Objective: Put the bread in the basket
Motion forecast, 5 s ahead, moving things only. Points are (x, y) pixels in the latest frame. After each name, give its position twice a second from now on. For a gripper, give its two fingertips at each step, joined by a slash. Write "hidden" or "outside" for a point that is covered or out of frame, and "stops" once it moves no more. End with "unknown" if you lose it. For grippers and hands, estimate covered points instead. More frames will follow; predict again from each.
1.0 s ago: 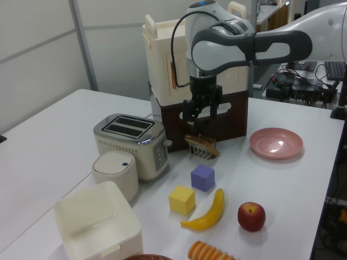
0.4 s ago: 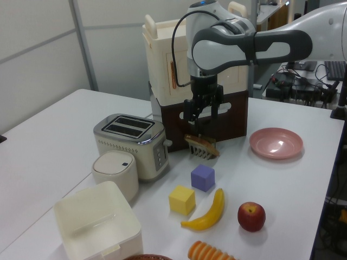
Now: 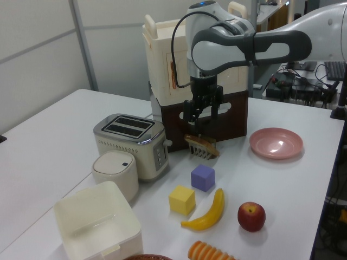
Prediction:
orange striped bread roll: (213, 256) (213, 256) (213, 256) (213, 256) (213, 256) (213, 256) (213, 256) (213, 257) (217, 253) (203, 236) hidden
gripper: (214, 119)/(195, 130) (217, 123)/(199, 135) (221, 128)/(205, 142) (223, 139)/(208, 153) (225, 160)/(214, 177) (222, 178)/(214, 198) (219, 219)/(209, 245) (216, 246)/outside (215, 254)/outside (201, 230)/(199, 234) outside

